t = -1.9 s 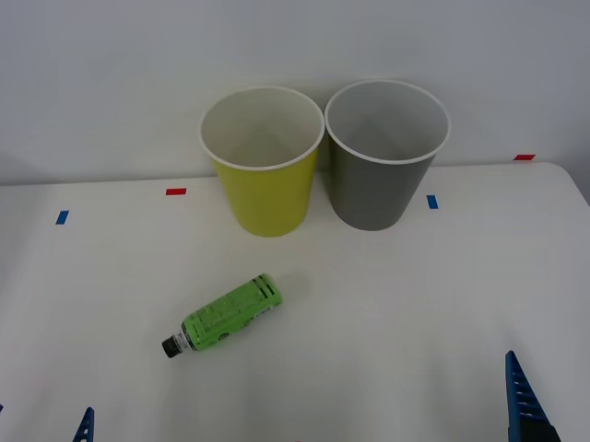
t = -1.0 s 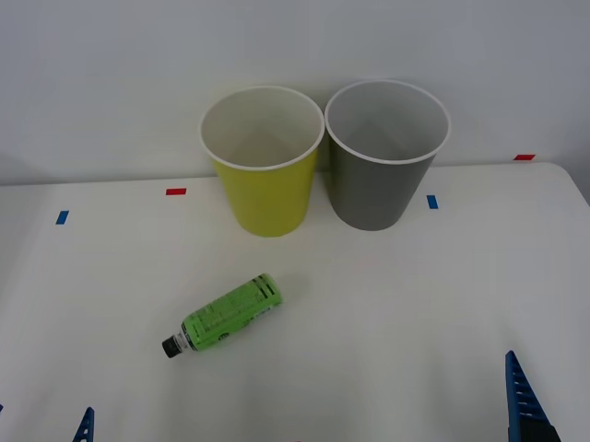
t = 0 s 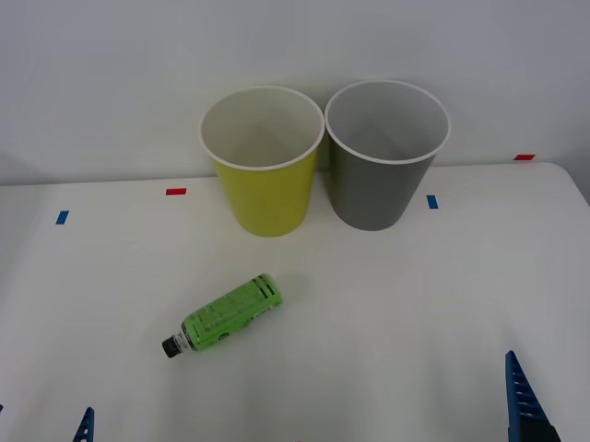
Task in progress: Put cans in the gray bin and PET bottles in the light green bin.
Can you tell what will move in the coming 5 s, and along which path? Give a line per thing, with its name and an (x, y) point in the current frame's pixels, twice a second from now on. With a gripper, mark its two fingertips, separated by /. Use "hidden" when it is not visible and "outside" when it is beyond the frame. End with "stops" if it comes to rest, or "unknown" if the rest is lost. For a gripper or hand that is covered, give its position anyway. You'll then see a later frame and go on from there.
robot's left gripper: (86, 413)/(2, 408) (86, 413)/(2, 408) (86, 413)/(2, 408) (99, 418)/(19, 412) (121, 408)/(49, 387) (146, 395)/(87, 357) (163, 372)/(113, 329) (184, 363)/(139, 319) (185, 349)/(144, 299) (197, 347)/(161, 292) (212, 347)/(178, 292)

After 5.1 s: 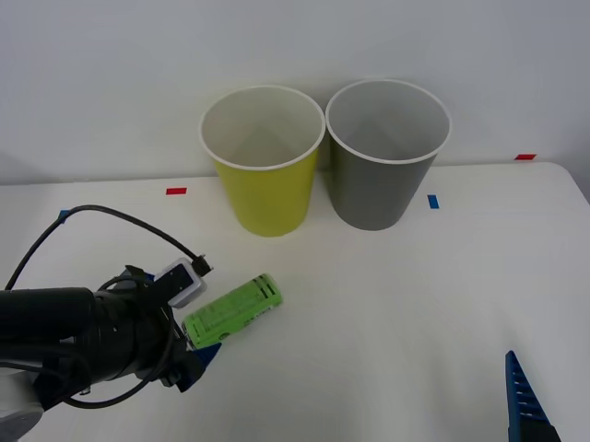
robot's left gripper: (217, 345)/(182, 291) (230, 340)/(199, 290) (243, 336)/(212, 283) (251, 334)/(221, 283) (262, 328)/(236, 277) (262, 332)/(236, 281) (258, 330)/(231, 283) (265, 335)/(236, 288) (268, 336)/(239, 289) (269, 333)/(239, 286) (261, 320)/(248, 298)

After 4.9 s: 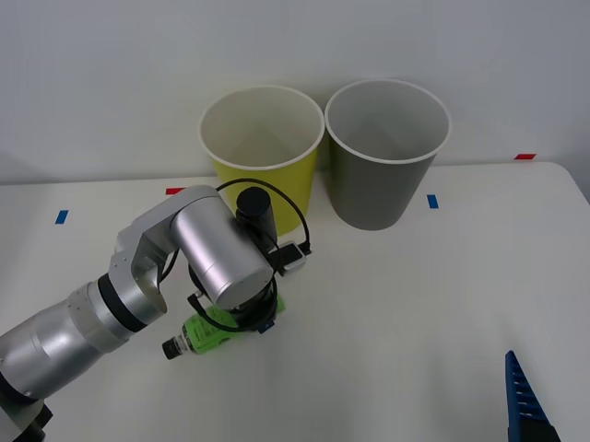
green-labelled PET bottle: (228, 319) (228, 319) (236, 309) (242, 289) (261, 257) (267, 235) (254, 172) (206, 107) (175, 51) (209, 8) (229, 0)
robot's left gripper: (263, 322)/(246, 296) (256, 312)/(253, 307) (266, 302)/(263, 297) (269, 277)/(266, 271) (288, 244)/(284, 237) (292, 226)/(287, 220) (282, 162)/(275, 155) (232, 93)/(225, 87) (191, 17)/(182, 12) outside outside

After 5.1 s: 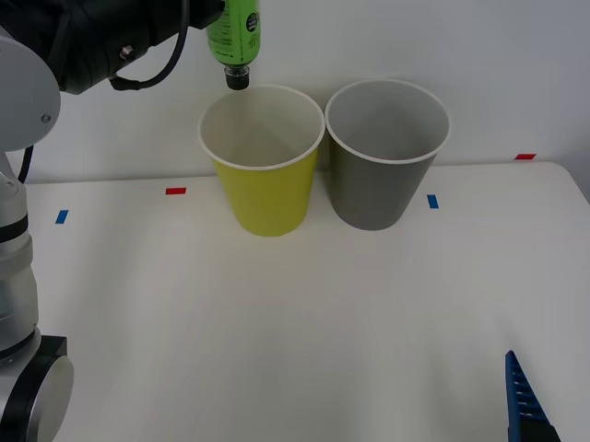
green-labelled PET bottle: (232, 0) (259, 11) (264, 37) (269, 115) (274, 154) (279, 156) (284, 159) (285, 161) (286, 161) (287, 164) (286, 166)
robot's left gripper: outside outside outside outside outside (274, 6)/outside (215, 73)/(149, 53) (164, 137)/(94, 117) (141, 170)/(70, 153) (129, 196)/(52, 181) (123, 255)/(45, 243)

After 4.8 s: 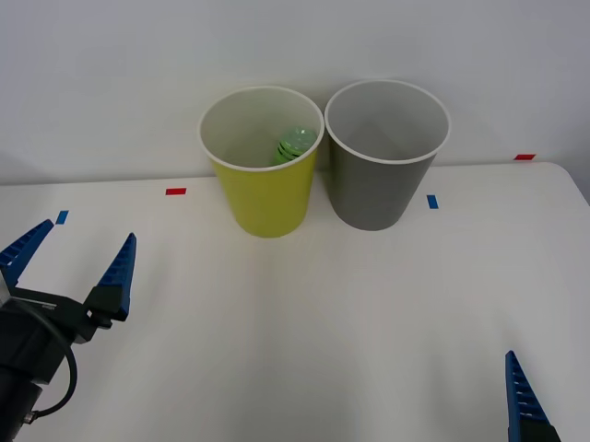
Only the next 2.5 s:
robot's left gripper: (128, 238)/(52, 225) (118, 285)/(36, 275) (114, 327)/(31, 316) (120, 367)/(40, 356) (124, 377)/(44, 366) (124, 377)/(44, 366)

